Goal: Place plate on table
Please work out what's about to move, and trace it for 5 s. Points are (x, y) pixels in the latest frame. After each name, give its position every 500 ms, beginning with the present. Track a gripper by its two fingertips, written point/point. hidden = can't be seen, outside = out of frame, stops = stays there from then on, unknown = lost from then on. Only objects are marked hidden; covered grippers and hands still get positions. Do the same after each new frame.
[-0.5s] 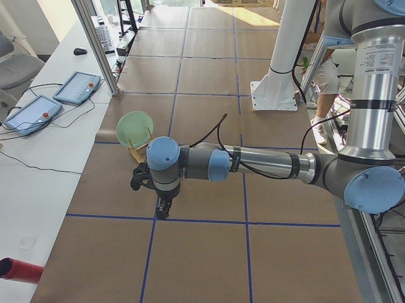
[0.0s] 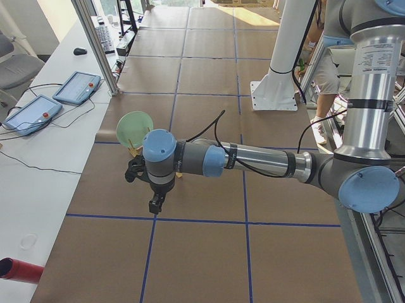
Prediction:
light green plate: (135, 129) (135, 129) (135, 129) (135, 129) (135, 129) (134, 128) (133, 127) (134, 119) (139, 102) (144, 85) (177, 97)
black robot gripper: (153, 213)/(155, 210) (145, 187)/(148, 183) (137, 162)/(140, 157) (132, 140)/(135, 135) (133, 129)/(137, 125) (133, 125)/(137, 122) (133, 122)/(136, 119) (135, 111)/(137, 109) (137, 91)/(139, 90) (139, 72)/(142, 70) (171, 86)/(172, 84)

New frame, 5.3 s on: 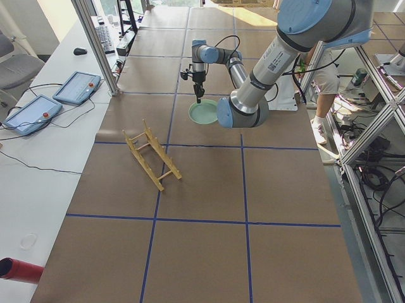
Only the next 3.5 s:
black robot gripper: (199, 103)/(199, 101) (187, 102)/(188, 100) (176, 100)/(177, 98) (164, 115)/(166, 113) (153, 172)/(154, 169) (149, 211)/(150, 208) (159, 220)/(161, 216) (169, 228)/(171, 224)

